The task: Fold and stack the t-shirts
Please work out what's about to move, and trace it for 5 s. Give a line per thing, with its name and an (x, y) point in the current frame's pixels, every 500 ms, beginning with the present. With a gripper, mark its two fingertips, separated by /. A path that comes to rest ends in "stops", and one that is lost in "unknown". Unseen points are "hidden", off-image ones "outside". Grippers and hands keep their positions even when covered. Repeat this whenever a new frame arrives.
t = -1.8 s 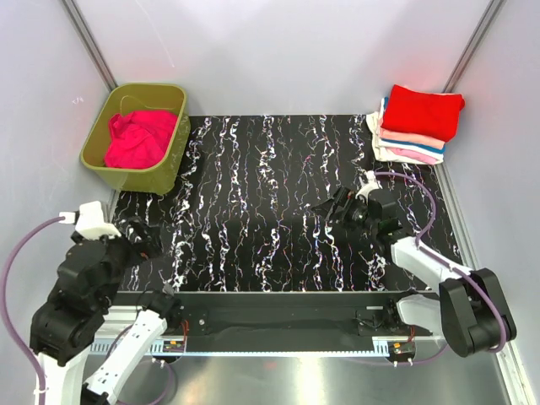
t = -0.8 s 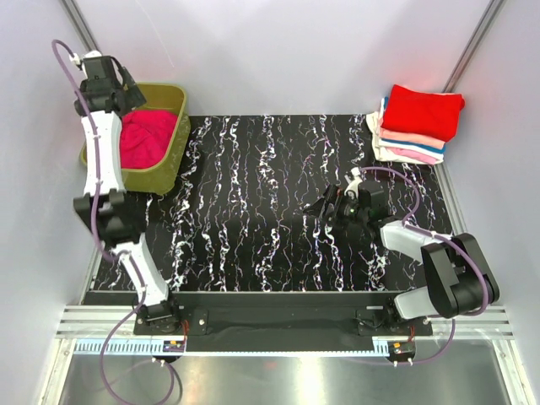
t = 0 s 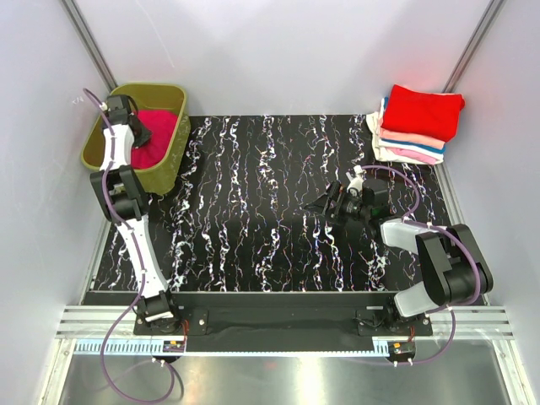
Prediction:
bright pink t-shirt: (139, 139) (143, 117) (159, 106) (251, 113) (275, 249) (275, 254) (275, 254) (281, 248) (307, 226) (317, 219) (317, 219)
left gripper: (144, 138)/(148, 136) (133, 79)/(137, 76) (159, 53)/(163, 49) (188, 42)/(193, 37) (197, 187)/(219, 179) (225, 221)/(250, 216) (240, 243)/(267, 240) (225, 249)/(249, 243) (224, 251)/(247, 245) (226, 253)/(250, 248) (229, 258)/(252, 254)
right gripper: (304, 208)/(324, 220) (304, 208)/(324, 220) (304, 207)/(324, 220) (311, 205)/(331, 219) (342, 190)/(362, 209) (327, 224)/(350, 240) (314, 252)/(334, 262) (315, 236)/(322, 239) (338, 221)/(359, 235) (377, 221)/(394, 240) (390, 217)/(400, 233)

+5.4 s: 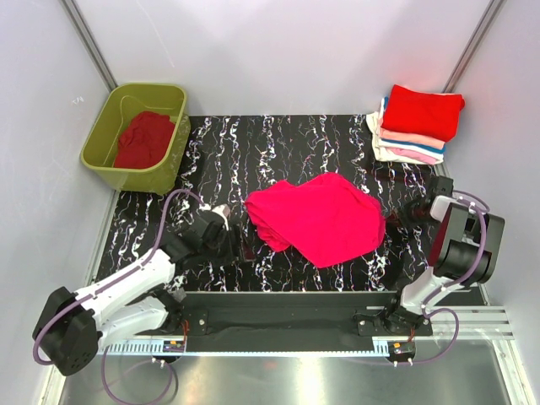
bright pink t-shirt: (317, 219) (317, 219) (317, 219) (307, 212) (293, 211) (291, 212) (291, 212) (291, 212) (289, 203) (283, 202) (256, 212)
left gripper: (231, 262)/(254, 259) (247, 259)/(263, 256) (270, 243)/(276, 242) (234, 210)/(238, 208) (197, 227)/(215, 222) (215, 255)/(239, 251) (232, 256)/(255, 254) (244, 248)/(254, 247) (231, 210)/(235, 208) (201, 185)/(204, 182) (144, 191)/(147, 187)
right gripper: (387, 217)/(396, 227) (386, 221)/(393, 228) (385, 224)/(389, 227) (393, 207)/(395, 210) (400, 200)/(402, 203) (397, 204)/(400, 207) (395, 204)/(398, 208) (394, 204)/(397, 208) (401, 180)/(403, 183) (407, 150)/(408, 154) (437, 149)/(438, 153)

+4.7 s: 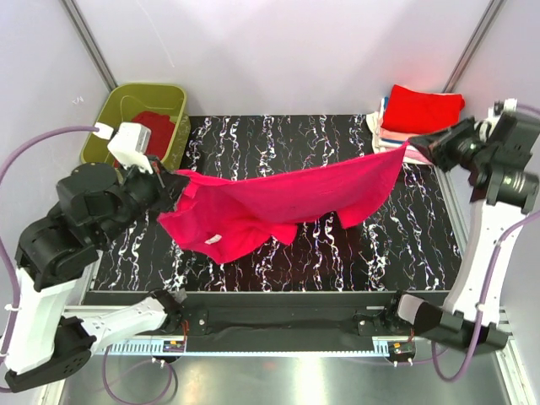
bright pink t-shirt: (278, 205) (241, 218) (278, 219) (291, 223) (284, 226) (284, 225) (285, 223) (288, 211) (289, 205) stops
left gripper: (186, 181)/(189, 178) (114, 198)/(118, 194) (168, 150)/(187, 145) (198, 133)/(226, 129) (197, 172)/(228, 169) (195, 203)/(229, 200) (203, 189)/(236, 187) (216, 161)/(244, 161) (211, 151)/(239, 149) (204, 204)/(235, 200) (202, 228)/(235, 224)
right gripper: (408, 139)/(410, 143) (456, 155)/(458, 160) (417, 143)/(424, 152) (395, 134)/(413, 152) (363, 149)/(390, 168) (324, 169)/(350, 181) (317, 169)/(340, 180) (326, 161)/(349, 174) (333, 155)/(356, 170) (339, 179)/(364, 195) (342, 204)/(368, 220)

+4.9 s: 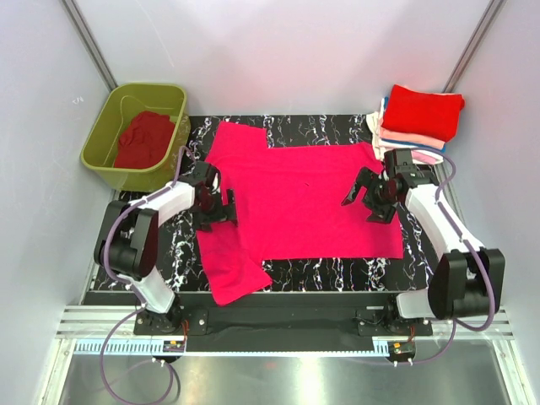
bright pink t-shirt: (289, 204) (286, 203) (286, 203) (286, 203) (286, 203) (286, 202) (286, 202) (286, 202) (288, 202) (291, 197) (292, 190)
left gripper: (203, 230)/(235, 224) (195, 221)/(229, 217) (200, 279)/(231, 276) (208, 299)/(233, 293) (216, 295)/(223, 293) (216, 287)/(221, 285) (215, 283)/(220, 281) (211, 280)/(216, 278) (207, 269)/(212, 267) (209, 240)/(215, 239) (214, 199)/(220, 199)
right gripper: (342, 204)/(368, 220) (342, 207)/(366, 223) (334, 224)/(358, 240) (329, 229)/(352, 244) (351, 224)/(375, 245) (389, 233)/(400, 262) (393, 241)/(398, 260) (393, 246)/(396, 253) (395, 241)/(398, 244) (395, 227)/(397, 231) (388, 208)/(391, 211)

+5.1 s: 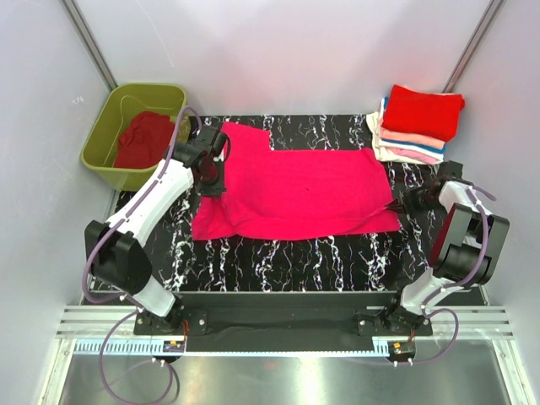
bright pink t-shirt: (292, 190) (291, 186) (291, 186) (291, 186) (291, 186) (291, 186) (294, 189) (292, 206) stops
left gripper: (213, 196)/(219, 196) (209, 181)/(215, 181) (203, 173)/(222, 173) (192, 209)/(213, 203) (185, 233)/(206, 221) (187, 230)/(204, 219) (191, 223)/(195, 220) (187, 244)/(193, 239) (190, 246)/(206, 232) (207, 236)/(224, 227) (215, 232)/(232, 223)
right gripper: (386, 205)/(389, 208) (383, 194)/(386, 198) (381, 181)/(388, 202) (383, 198)/(395, 217) (386, 209)/(399, 225) (391, 218)/(395, 222) (397, 222)/(400, 225) (400, 234)/(404, 242) (380, 230)/(395, 250) (341, 240)/(360, 258) (334, 233)/(354, 251)

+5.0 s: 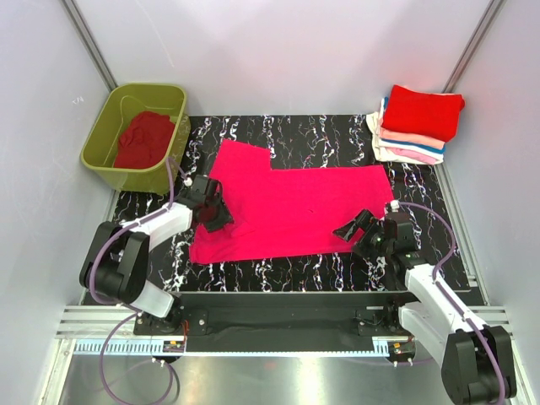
bright pink t-shirt: (291, 208) (291, 208) (291, 208) (291, 208) (291, 208) (291, 208) (291, 208) (292, 209) (294, 210) (300, 215) (300, 217)
left gripper: (215, 231)/(233, 223) (226, 219)/(231, 216) (231, 204)/(250, 194) (216, 143)/(234, 129) (214, 147)/(231, 135) (213, 149)/(226, 137) (223, 147)/(229, 143) (230, 150)/(235, 148) (233, 160)/(238, 159) (229, 186)/(234, 185) (226, 190)/(231, 189)
right gripper: (333, 232)/(354, 251) (332, 232)/(352, 250) (332, 232)/(351, 250) (331, 230)/(349, 248) (329, 229)/(348, 246) (327, 229)/(345, 246) (326, 230)/(344, 247) (327, 230)/(344, 247) (344, 198)/(363, 216) (362, 156)/(382, 170) (375, 152)/(390, 165)

